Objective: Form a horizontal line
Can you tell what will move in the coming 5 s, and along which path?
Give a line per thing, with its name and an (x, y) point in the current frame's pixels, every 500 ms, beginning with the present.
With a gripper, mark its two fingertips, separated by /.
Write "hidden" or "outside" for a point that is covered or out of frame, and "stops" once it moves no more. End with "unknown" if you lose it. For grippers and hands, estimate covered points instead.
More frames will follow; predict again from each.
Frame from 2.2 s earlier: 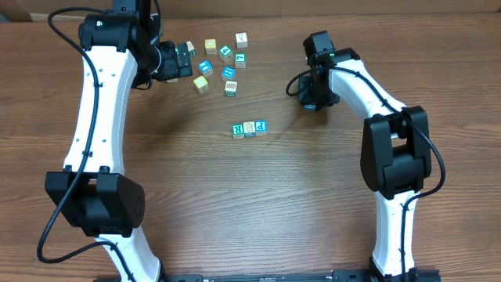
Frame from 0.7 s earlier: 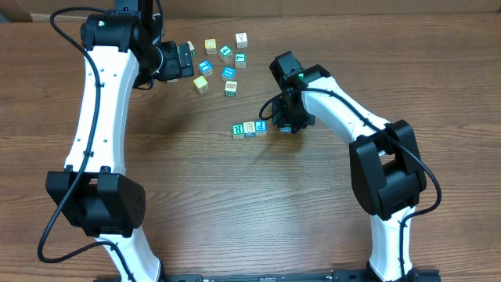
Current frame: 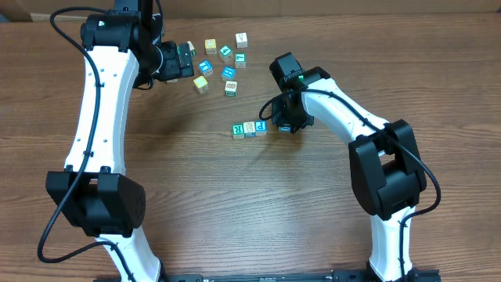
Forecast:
white picture block with blue side: (285, 125) (285, 125) (285, 125) (285, 125) (282, 126) (276, 126) (275, 126) stops
robot's right gripper: (283, 123)/(291, 123) (280, 122)/(293, 122) (283, 105)/(301, 106) (308, 116)/(309, 116) (298, 122)/(299, 122) (288, 127)/(288, 127) (288, 120)/(288, 120) (288, 121)/(288, 121) (283, 122)/(283, 122) (283, 124)/(283, 124) (285, 112)/(285, 112)

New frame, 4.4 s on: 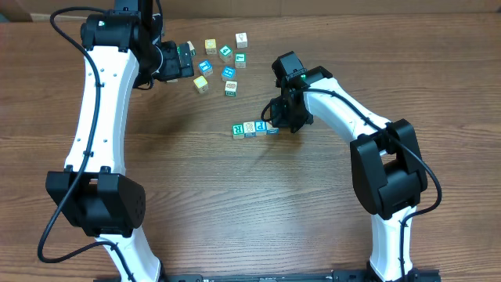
robot's right gripper: (283, 124)/(283, 124) (284, 120)/(284, 120) (273, 94)/(274, 94) (271, 97)/(271, 97) (271, 107)/(271, 107) (272, 109)/(272, 109) (272, 111)/(272, 111) (273, 114)/(273, 114) stops

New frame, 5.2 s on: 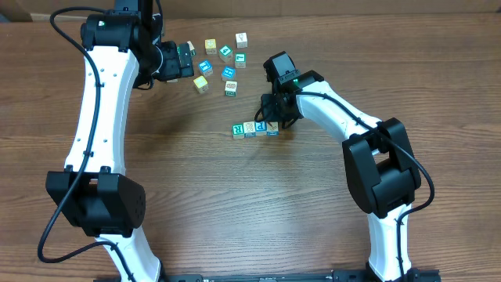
robot's right gripper: (273, 114)/(273, 114) (287, 113)/(287, 113) (297, 142)/(298, 142) (283, 155)/(283, 155) (273, 150)/(273, 150) (272, 146)/(272, 146) (274, 144)/(274, 144) stops

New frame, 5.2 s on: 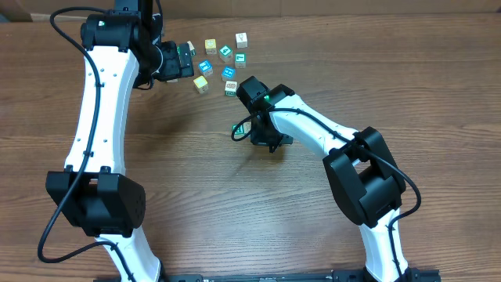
robot's right gripper: (273, 141)/(273, 141) (274, 140)/(274, 140) (286, 142)/(286, 142) (284, 96)/(284, 96) (276, 109)/(276, 109) (273, 111)/(273, 111) (272, 113)/(272, 113) (272, 115)/(272, 115) (271, 117)/(271, 117) (276, 109)/(276, 109) (294, 109)/(294, 109)

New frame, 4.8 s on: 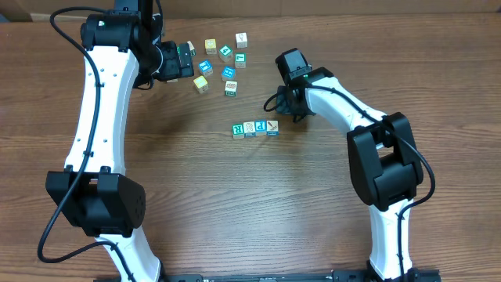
robot's left gripper: (151, 78)/(190, 69) (151, 78)/(190, 69) (151, 79)/(190, 69) (151, 70)/(190, 61) (203, 122)/(203, 122) (244, 160)/(244, 160) (236, 146)/(236, 146) (233, 150)/(233, 150) (237, 146)/(237, 146) (240, 145)/(240, 145) (238, 141)/(238, 141)
robot's right gripper: (293, 108)/(293, 108) (307, 118)/(307, 118) (329, 123)/(331, 123) (367, 116)/(398, 132) (369, 101)/(399, 118) stops

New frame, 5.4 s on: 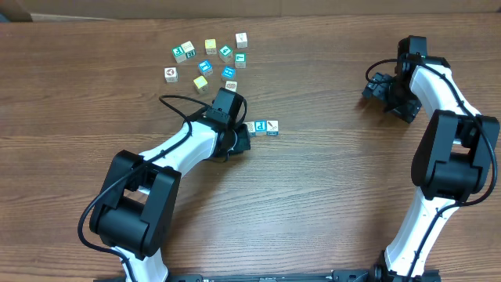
robot's left gripper: (240, 146)/(240, 146) (225, 102)/(225, 102) (229, 100)/(229, 100) (234, 118)/(234, 118) (235, 120)/(235, 120) (234, 122)/(234, 122) (229, 120)/(229, 120) (217, 135)/(217, 135) (227, 132)/(227, 132) stops

